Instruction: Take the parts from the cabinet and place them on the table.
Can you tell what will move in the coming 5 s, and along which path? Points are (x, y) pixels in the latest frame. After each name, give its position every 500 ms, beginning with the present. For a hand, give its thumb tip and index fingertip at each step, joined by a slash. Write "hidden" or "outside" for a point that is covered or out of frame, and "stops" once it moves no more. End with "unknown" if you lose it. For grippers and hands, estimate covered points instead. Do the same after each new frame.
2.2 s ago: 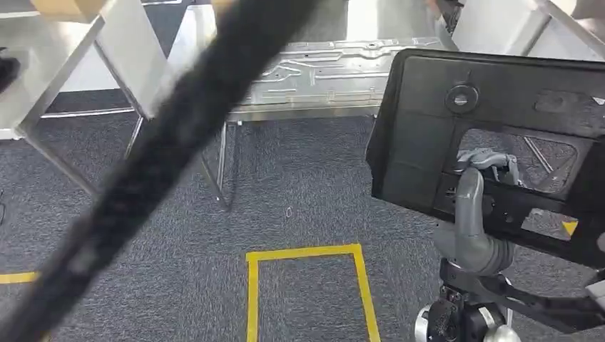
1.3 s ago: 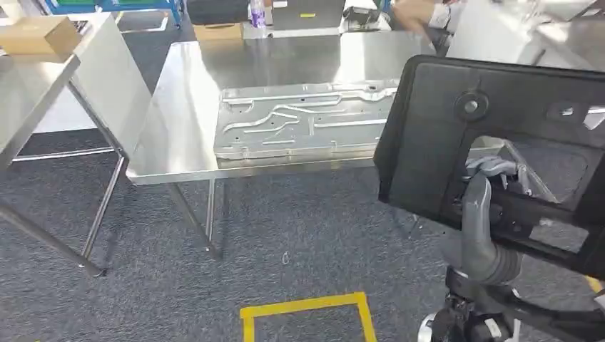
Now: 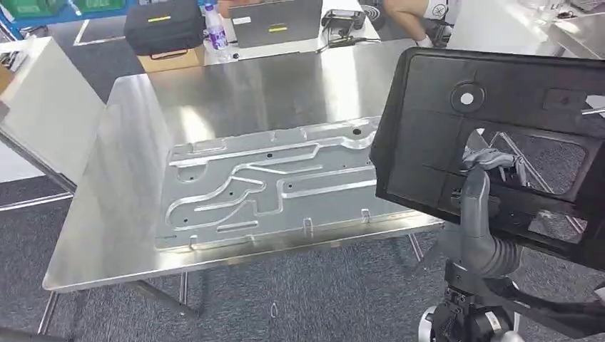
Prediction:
black plastic panel: (509, 151) (506, 140) (510, 100) (473, 115) (360, 132) (278, 171) (273, 182) (287, 164) (291, 157) (300, 138) (291, 119)
right robot hand: (478, 167)/(466, 158) (469, 156)/(457, 151) (455, 144)/(465, 135) (428, 145)/(439, 139) (341, 167)/(348, 158) (275, 205)/(289, 188) (276, 209)/(294, 180) (300, 202)/(302, 161) (301, 212)/(304, 155) (283, 236)/(312, 150) (283, 248)/(324, 155)

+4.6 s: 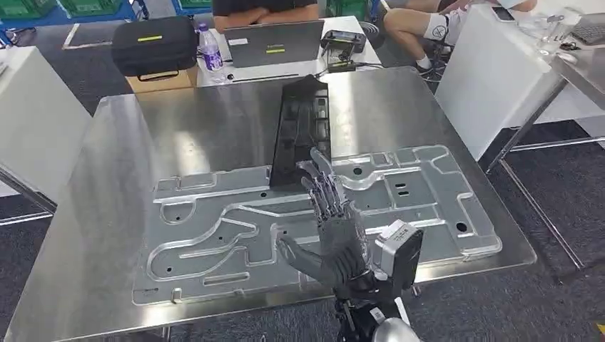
black plastic panel: (302, 133) (288, 115) (296, 94) (293, 80) (287, 73) (258, 72) (221, 74) (180, 80) (144, 87) (107, 98) (66, 112)
right robot hand: (279, 241)/(314, 149) (285, 250)/(327, 157) (294, 247)/(338, 151) (309, 243)/(350, 145) (355, 235)/(365, 136) (425, 230)/(389, 138) (475, 231)/(424, 150) (509, 239)/(465, 172) (530, 241)/(494, 191) outside outside

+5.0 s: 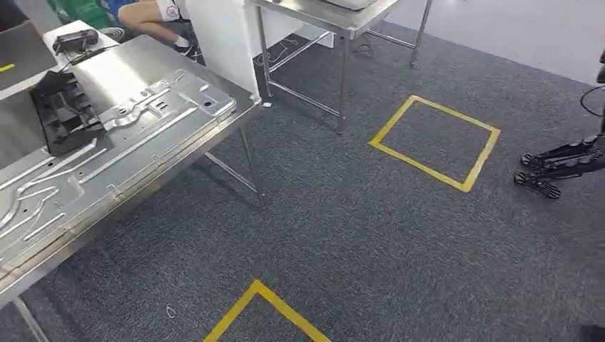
black plastic panel: (66, 112) (0, 151) hidden hidden hidden hidden hidden hidden hidden hidden hidden

